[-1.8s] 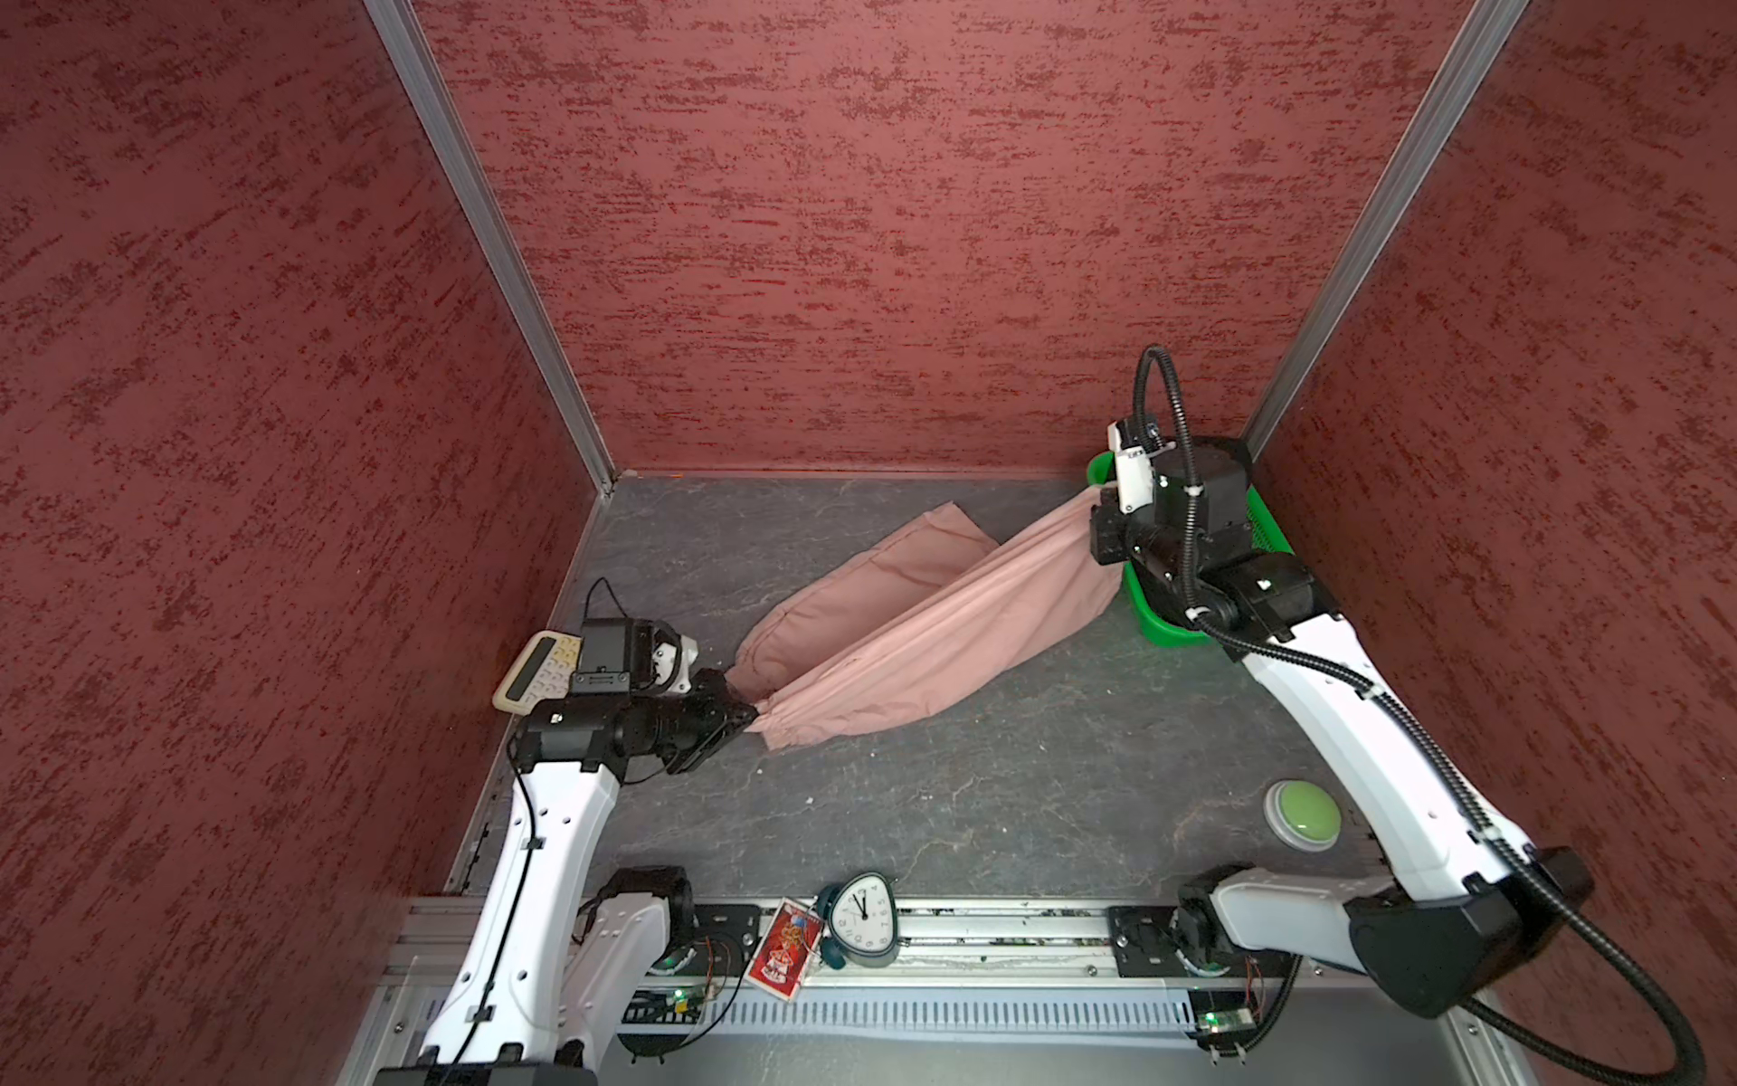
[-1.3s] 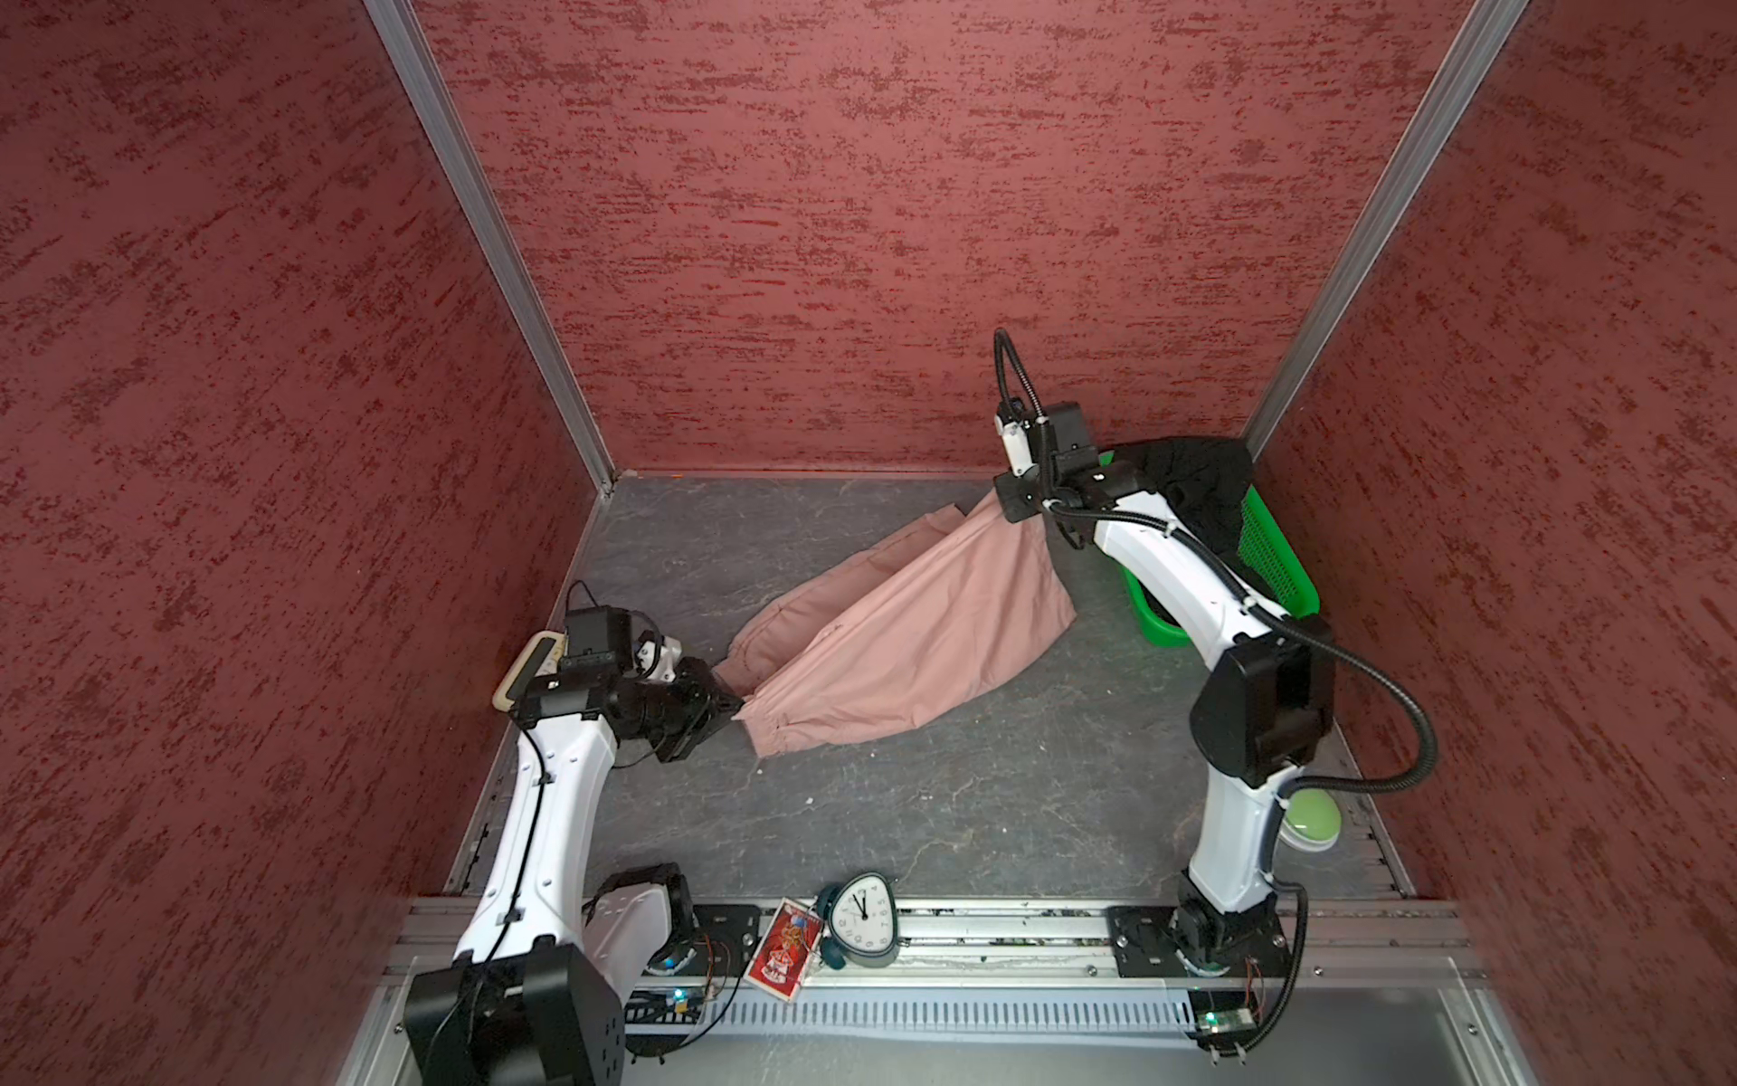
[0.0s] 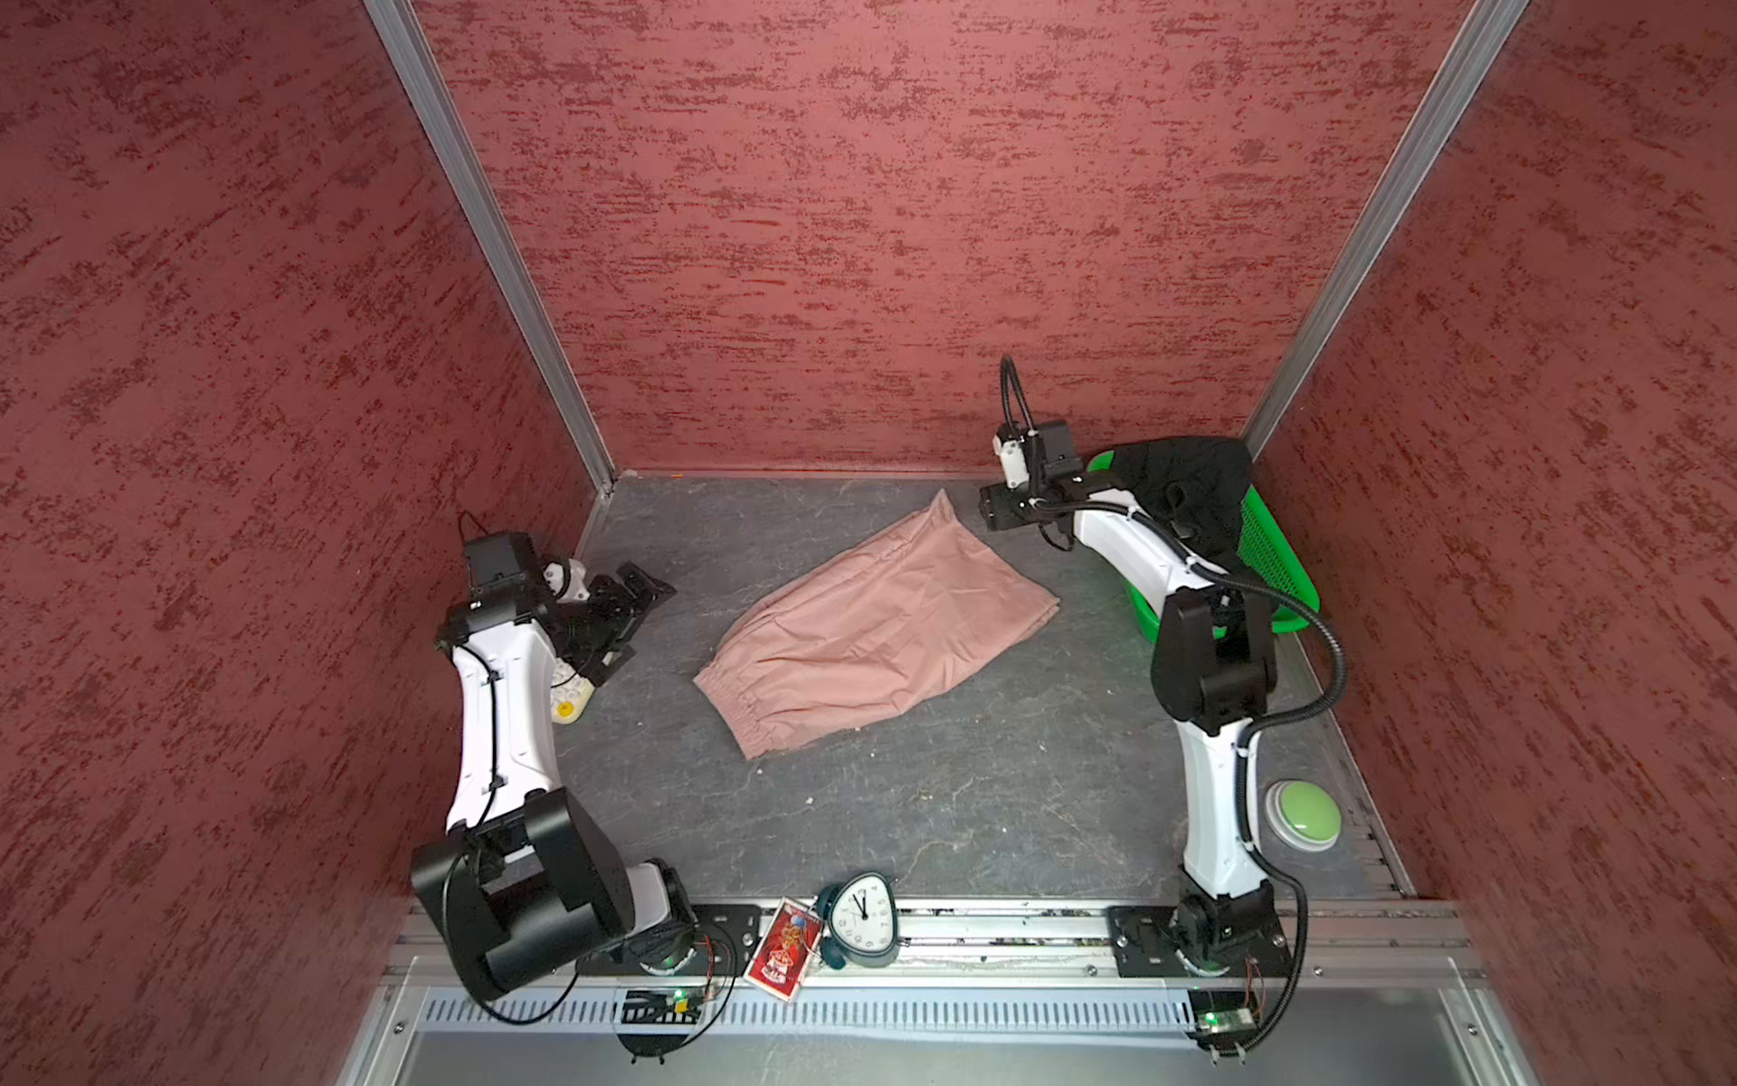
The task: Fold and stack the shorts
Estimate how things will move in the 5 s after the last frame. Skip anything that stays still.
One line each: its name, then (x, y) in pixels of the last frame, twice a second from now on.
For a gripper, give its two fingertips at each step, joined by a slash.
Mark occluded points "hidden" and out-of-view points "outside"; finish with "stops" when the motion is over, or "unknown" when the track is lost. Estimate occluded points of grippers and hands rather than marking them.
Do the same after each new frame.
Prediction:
pink shorts: (877, 630) (877, 630) (904, 653) (917, 671) stops
robot's left gripper: (635, 647)/(674, 591) (774, 640)/(815, 606) (763, 638)/(811, 606) (787, 619)/(835, 596) (777, 622)/(822, 596) (759, 639)/(802, 609) (758, 603)/(805, 577) (817, 686)/(869, 668) (806, 720)/(860, 699) (699, 657)/(752, 619) (645, 671)/(700, 628)
robot's right gripper: (982, 507)/(1021, 497) (999, 577)/(1029, 579) (1030, 630)/(1066, 640) (1058, 615)/(1083, 624) (970, 579)/(979, 582) (976, 573)/(997, 584) (988, 554)/(1019, 564) (996, 658)/(1029, 667) (1030, 688)/(1068, 703) (938, 635)/(979, 611) (822, 695)/(855, 654)

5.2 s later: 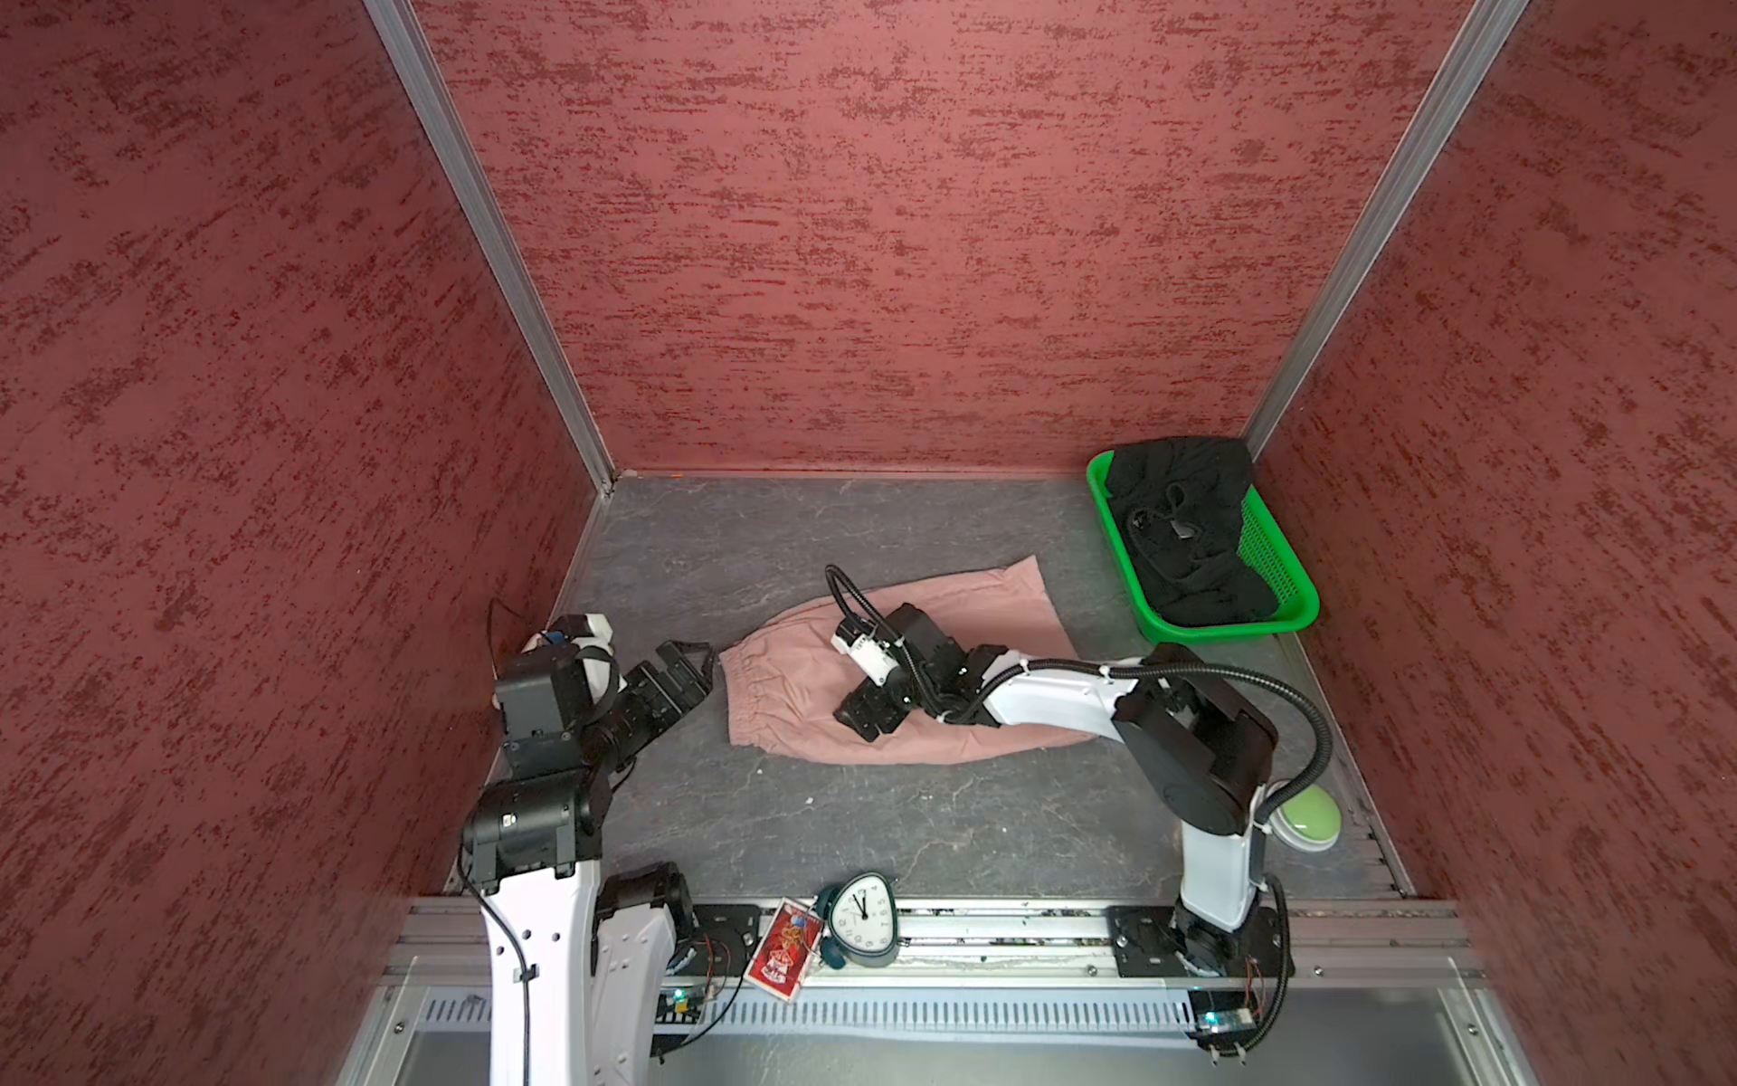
pink shorts: (917, 671) (939, 669) (953, 668) (953, 668) (954, 667) (966, 662) stops
robot's left gripper: (657, 693)/(710, 649) (664, 697)/(716, 652) (649, 672)/(705, 631) (612, 659)/(678, 619) (616, 676)/(681, 635) (641, 692)/(697, 644) (720, 747)/(747, 689) (766, 734)/(797, 683) (781, 716)/(814, 669) (792, 686)/(822, 653) (809, 662)/(815, 657)
robot's right gripper: (838, 714)/(872, 678) (904, 705)/(941, 683) (832, 714)/(863, 663) (800, 760)/(820, 700) (789, 739)/(806, 683) (811, 710)/(813, 707) (811, 708)/(813, 705) (807, 708)/(809, 705) (803, 703)/(805, 700) (800, 704)/(802, 700) (805, 708)/(828, 671)

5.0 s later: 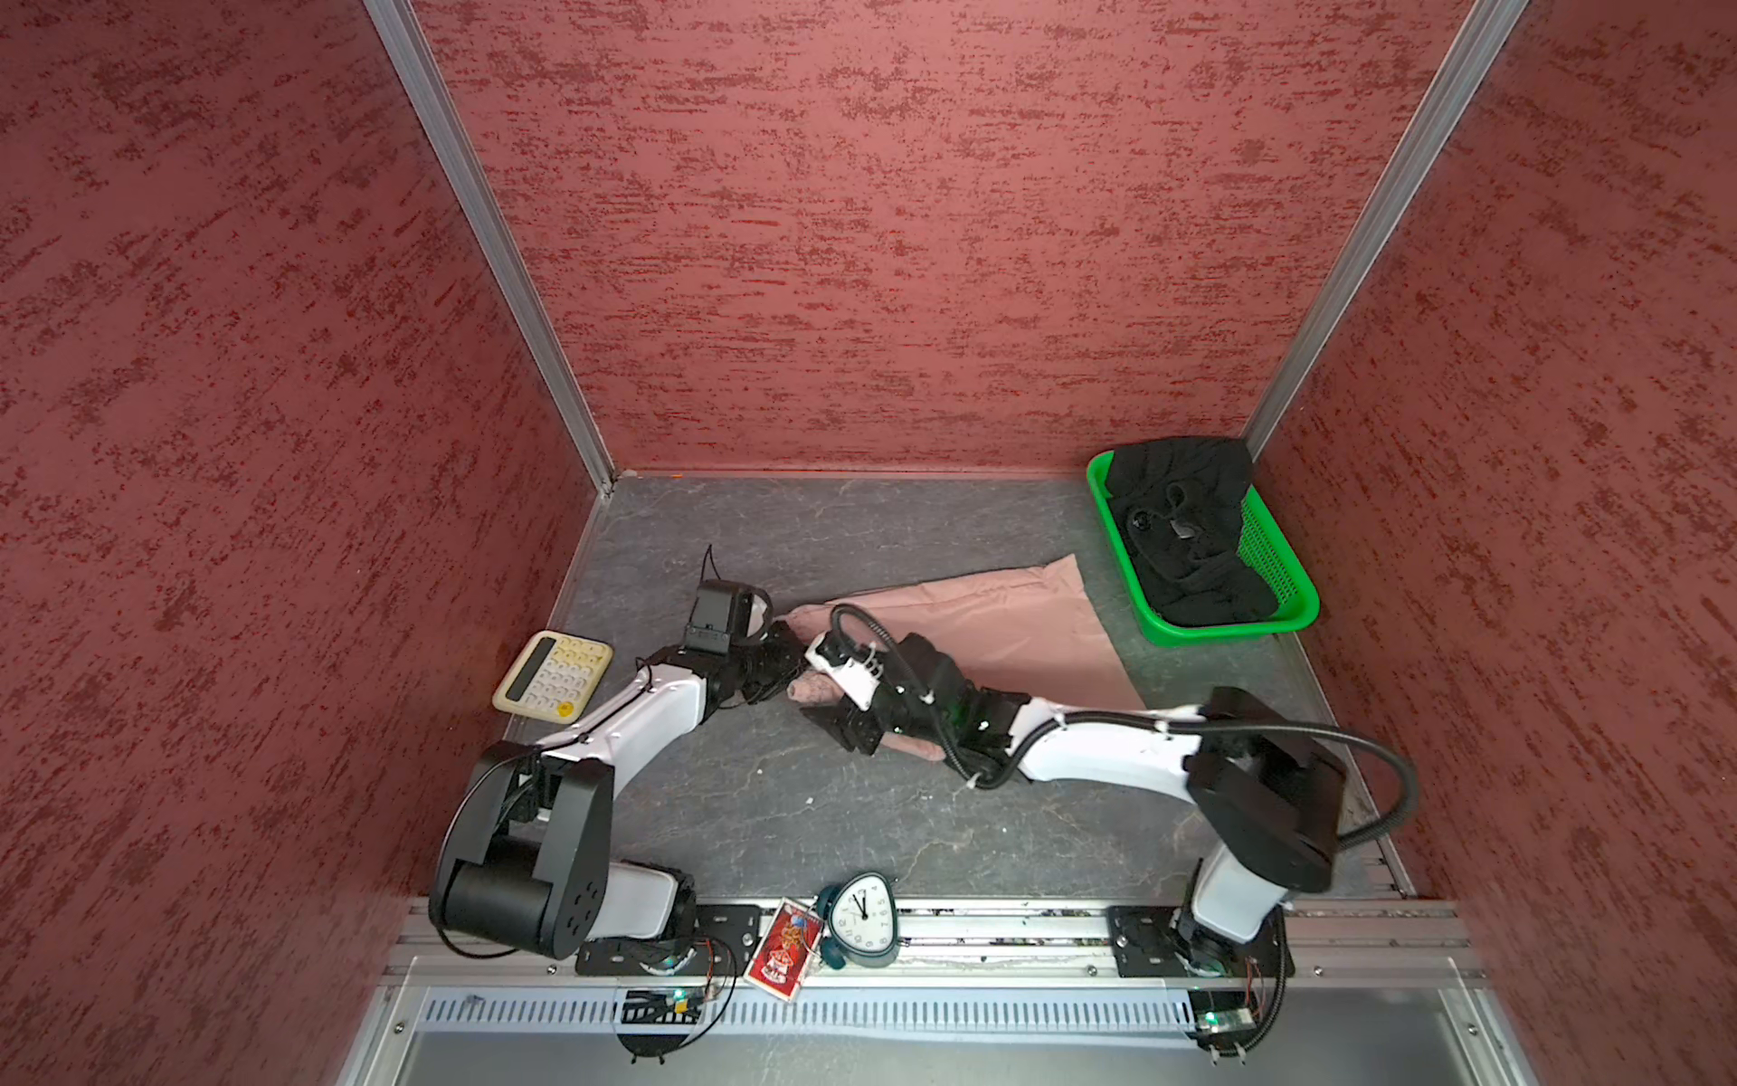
pink shorts: (969, 662) (942, 676) (918, 685) (895, 693) (879, 693) (870, 684) (860, 675) (851, 675) (850, 679) (879, 692) (877, 689)
robot's left gripper: (809, 662)/(815, 657) (789, 642)/(795, 638) (783, 620)/(789, 616) (768, 615)/(775, 613) (762, 602)/(770, 601) (760, 592)/(768, 591) (749, 581)/(757, 582) (712, 575)/(720, 576) (778, 601)/(787, 601) (845, 622)/(853, 622) (806, 608)/(814, 607)
robot's right gripper: (805, 708)/(828, 671) (915, 641)/(915, 641) (833, 736)/(833, 736) (861, 698)/(867, 694) (841, 628)/(841, 628) (839, 614)/(864, 607) (966, 678)/(992, 673) (954, 694)/(972, 692) (942, 681)/(955, 680) (940, 680)/(952, 680) (904, 693)/(915, 691)

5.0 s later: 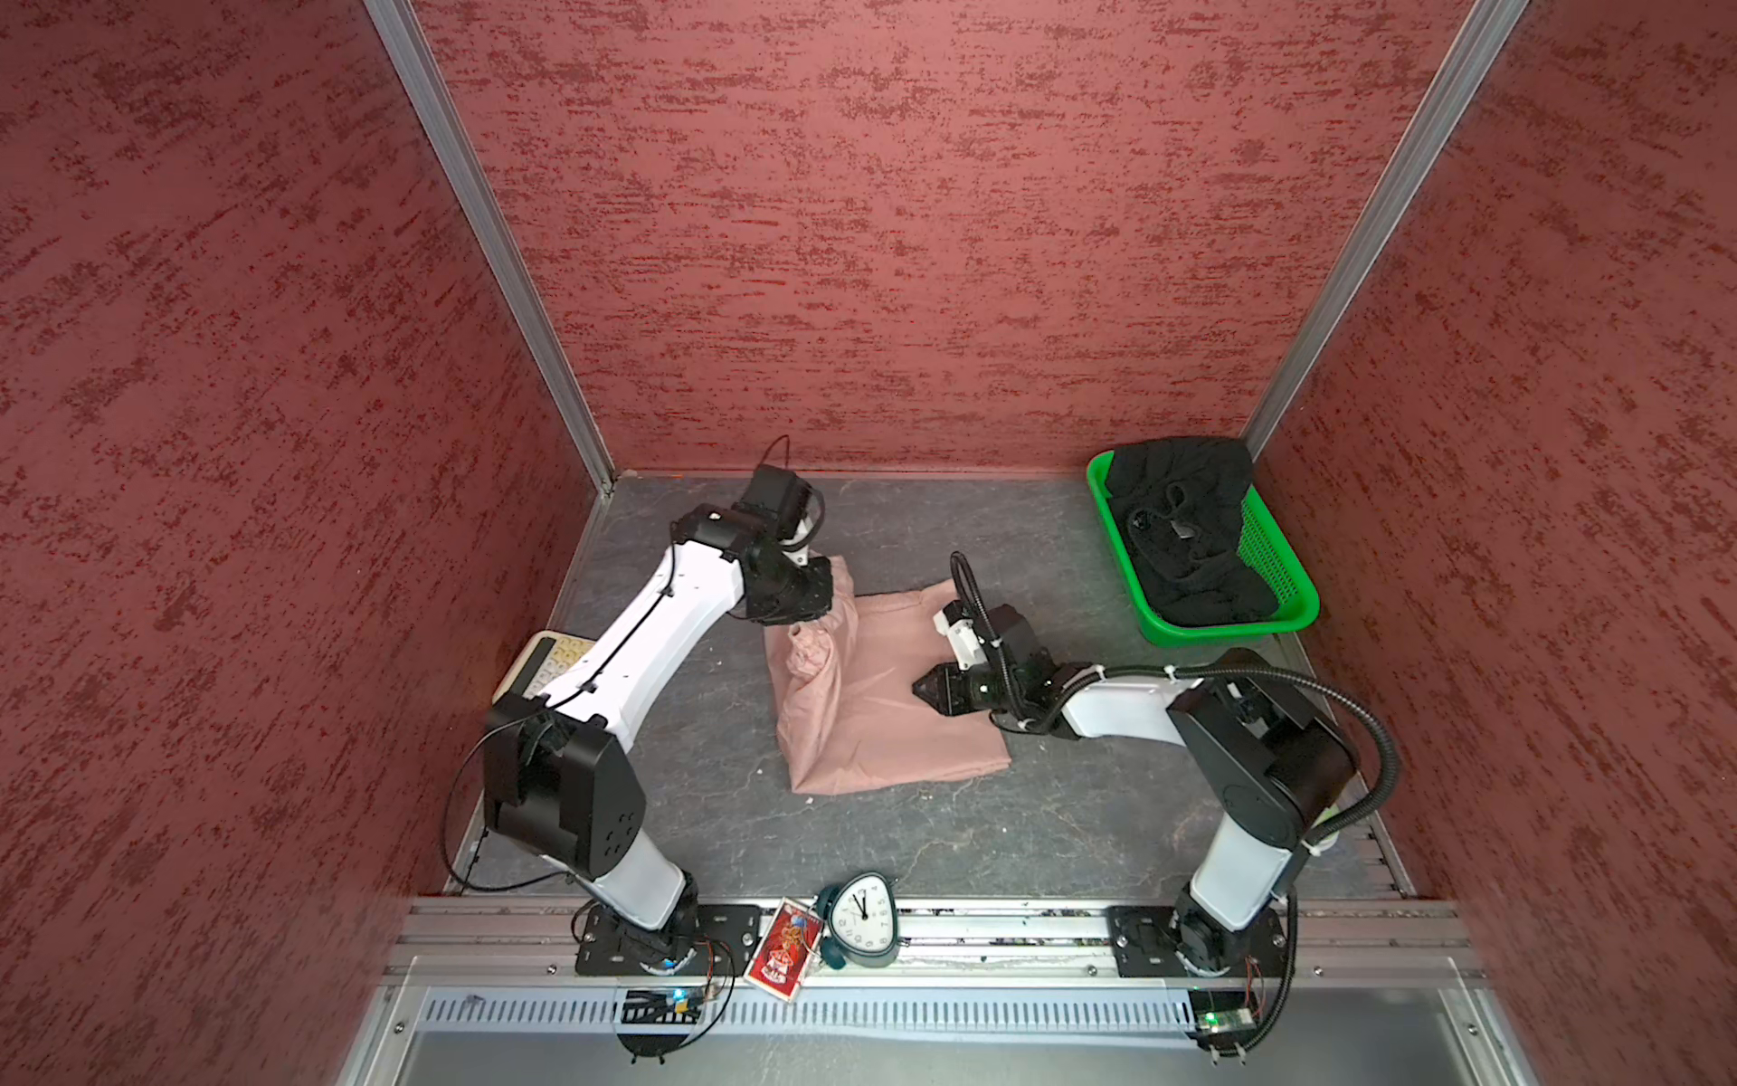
pink shorts: (879, 690) (852, 678) (834, 671) (858, 682) (887, 698) (899, 704) stops
robot's left gripper: (816, 612)/(823, 611) (743, 576)/(751, 575) (727, 578)/(735, 577) (781, 588)/(789, 588) (855, 613)/(863, 613) (920, 624)/(933, 625) (911, 609)/(976, 612) (788, 625)/(852, 610) (777, 658)/(839, 640) (771, 665)/(832, 646) (833, 655)/(888, 647)
robot's right gripper: (911, 691)/(923, 689) (788, 753)/(790, 750) (797, 752)/(803, 743) (933, 654)/(953, 651) (958, 676)/(970, 675) (947, 668)/(963, 668) (992, 648)/(1026, 652) (981, 688)/(1019, 695) (944, 684)/(983, 687) (944, 687)/(975, 690) (945, 673)/(948, 674)

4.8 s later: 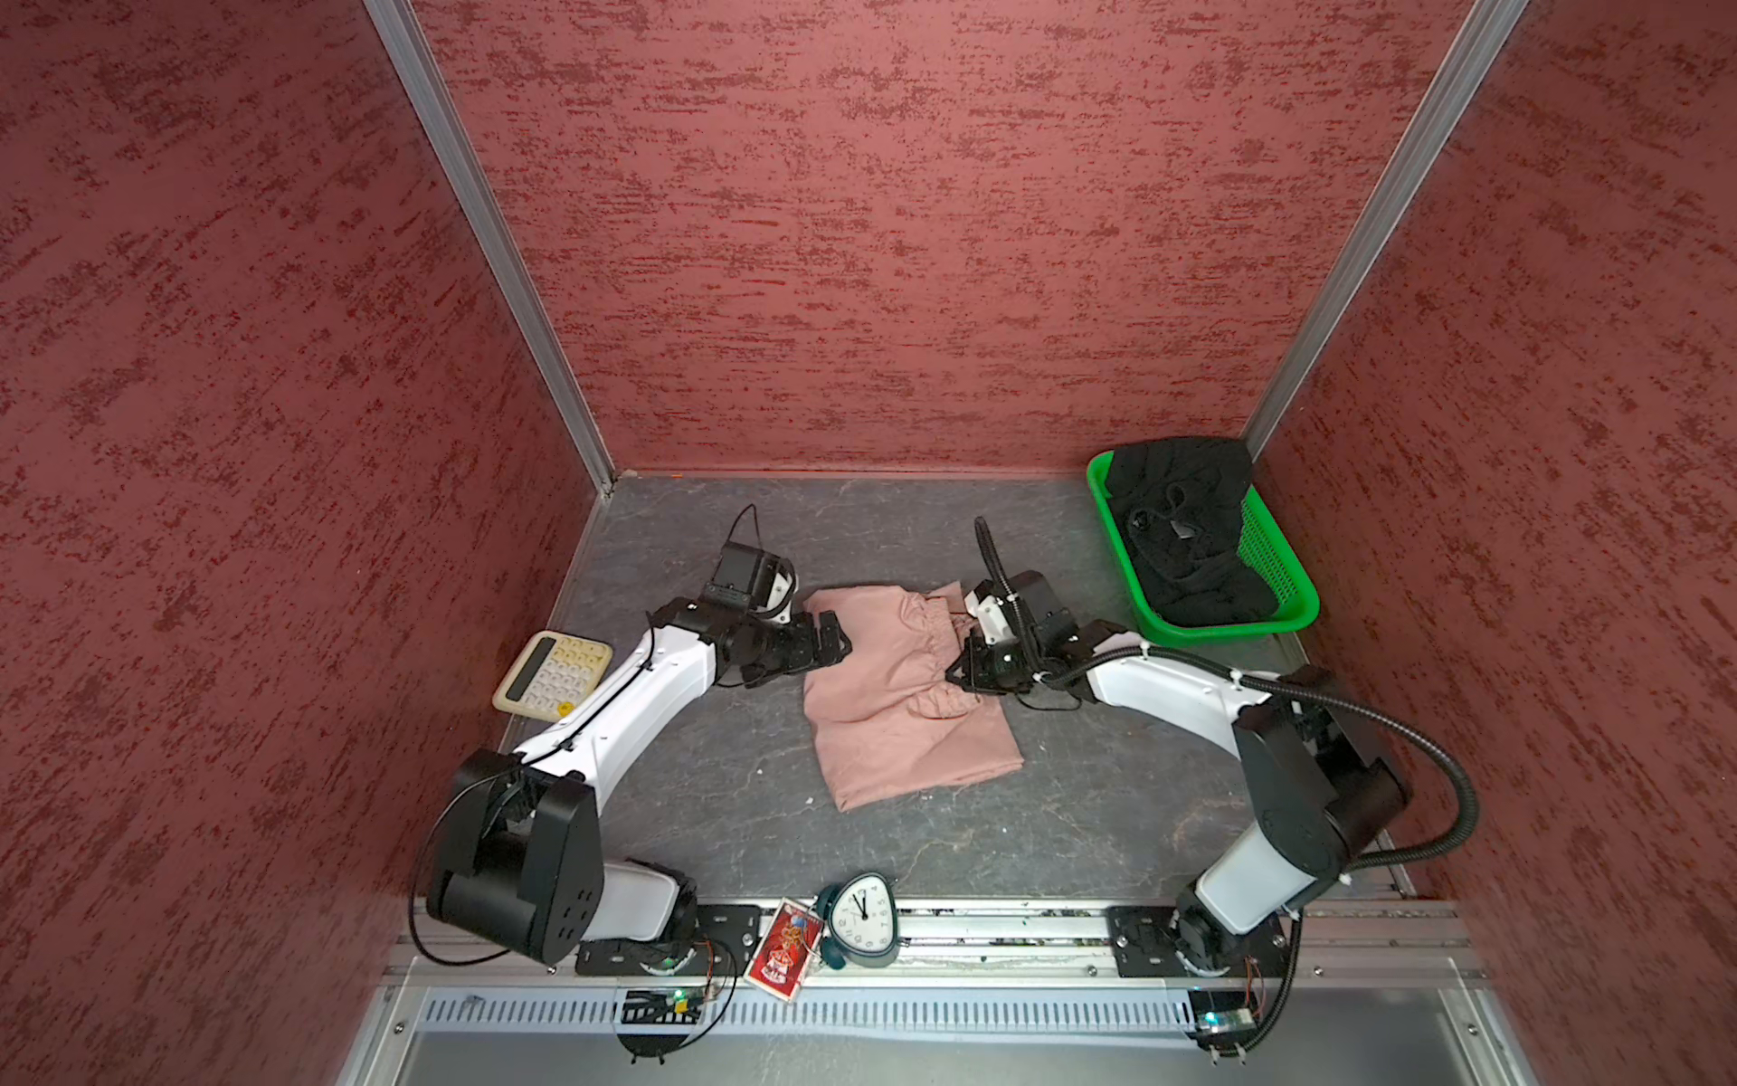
pink shorts: (904, 695) (915, 709) (928, 711) (930, 711) (936, 709) (943, 700) (944, 698) (874, 644) (823, 605) stops
robot's left gripper: (792, 665)/(850, 648) (872, 648)/(924, 645) (882, 646)/(932, 644) (884, 652)/(931, 659) (912, 761)/(922, 764) (889, 681)/(948, 700) (774, 624)/(839, 623) (739, 642)/(806, 636) (740, 642)/(807, 633) (839, 597)/(899, 611) (844, 616)/(899, 638)
robot's right gripper: (948, 676)/(951, 677) (960, 688)/(963, 689) (985, 712)/(1015, 723) (968, 644)/(975, 645) (971, 679)/(975, 680) (967, 633)/(991, 637) (970, 715)/(1001, 707) (916, 677)/(932, 674) (845, 611)/(875, 604) (1011, 604)/(1047, 606) (1020, 620)/(1057, 623)

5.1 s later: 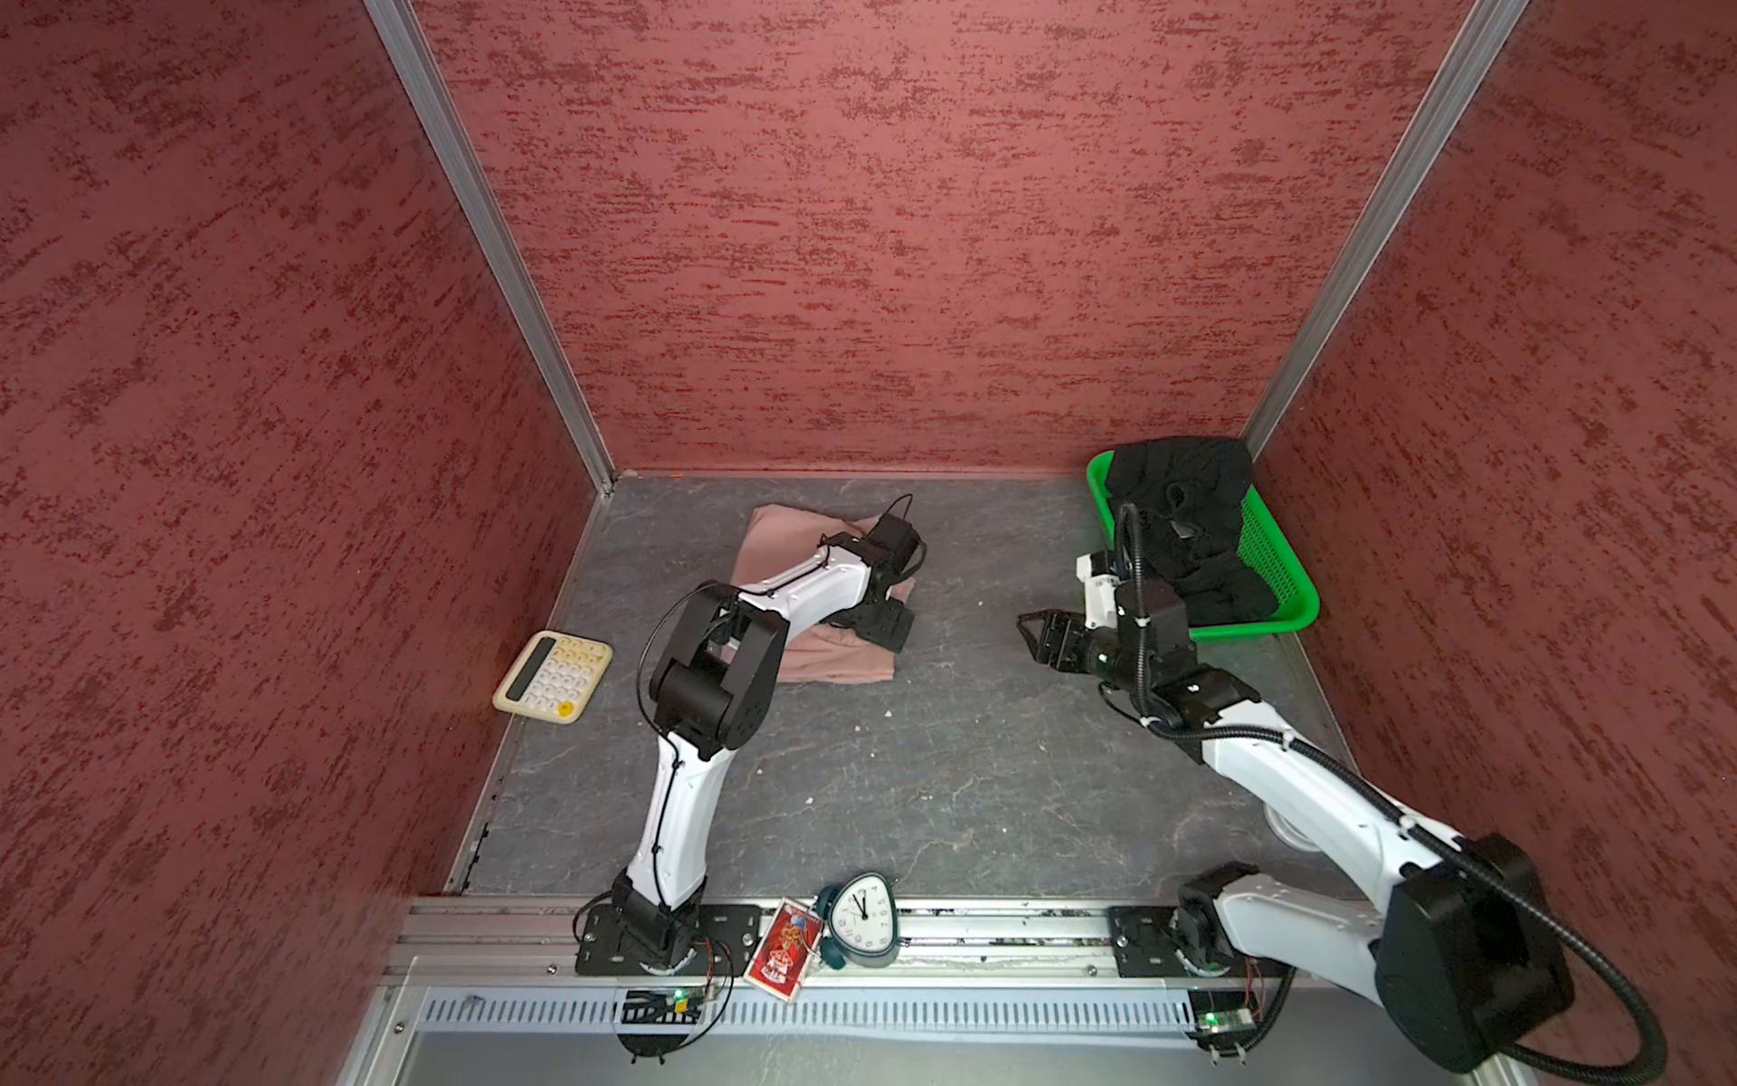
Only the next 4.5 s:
pink shorts: (814, 597) (733, 559) (696, 546) (678, 541) stops
black shorts: (1186, 527) (1186, 527) (1186, 527) (1186, 527) (1186, 527) (1186, 527) (1185, 527) (1179, 527) (1170, 512) (1167, 489)
robot's left gripper: (834, 618)/(889, 640) (755, 578)/(811, 587) (724, 557)/(779, 569) (685, 562)/(742, 574) (678, 505)/(747, 503) (734, 582)/(795, 573) stops
robot's right gripper: (1018, 621)/(1054, 625) (1012, 627)/(1046, 633) (1027, 613)/(1065, 620) (1089, 534)/(1134, 548) (1159, 498)/(1206, 520) (1162, 530)/(1216, 546) (1154, 548)/(1202, 559) (1181, 542)/(1182, 543) (1208, 472)/(1208, 472) (1161, 361)/(1162, 361)

